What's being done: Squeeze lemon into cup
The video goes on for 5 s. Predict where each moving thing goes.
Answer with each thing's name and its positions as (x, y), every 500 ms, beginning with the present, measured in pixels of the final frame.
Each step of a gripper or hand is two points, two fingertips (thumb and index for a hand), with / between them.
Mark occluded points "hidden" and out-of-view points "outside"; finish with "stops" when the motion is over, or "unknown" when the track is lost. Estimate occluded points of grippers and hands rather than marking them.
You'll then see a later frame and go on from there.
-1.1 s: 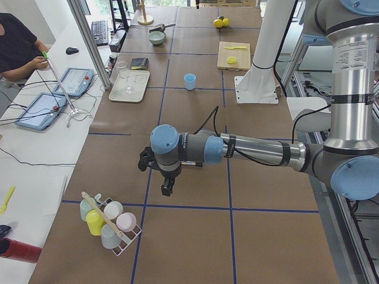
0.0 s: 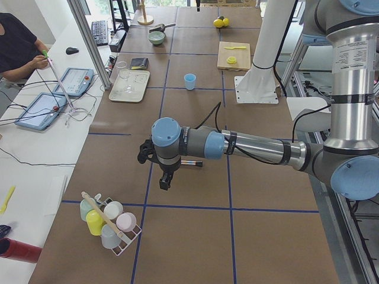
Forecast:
right gripper: (198, 11)/(200, 11) (203, 22)/(204, 22) (208, 33)/(210, 33) (216, 43)/(218, 43) (224, 54)/(226, 54) (228, 59)/(229, 59) (229, 61)/(230, 61) (230, 63)/(232, 63) stops
hand on the left: (46, 57)/(48, 62) (46, 58)/(48, 62) (45, 58)/(47, 63) (44, 58)/(47, 62) (44, 58)/(47, 62) (31, 52)/(34, 51) (13, 44)/(16, 36) (3, 38)/(5, 27) (2, 37)/(2, 24) (2, 36)/(1, 22) (1, 35)/(1, 20)

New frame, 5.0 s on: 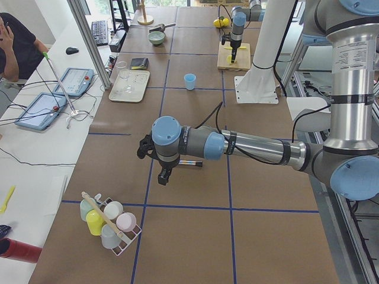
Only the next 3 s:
right gripper: (232, 63)/(233, 63) (232, 61)/(233, 61) (232, 60)/(234, 60) (232, 59)/(234, 59) (229, 57)/(231, 57) (226, 54)/(228, 54) (224, 53)/(226, 53)

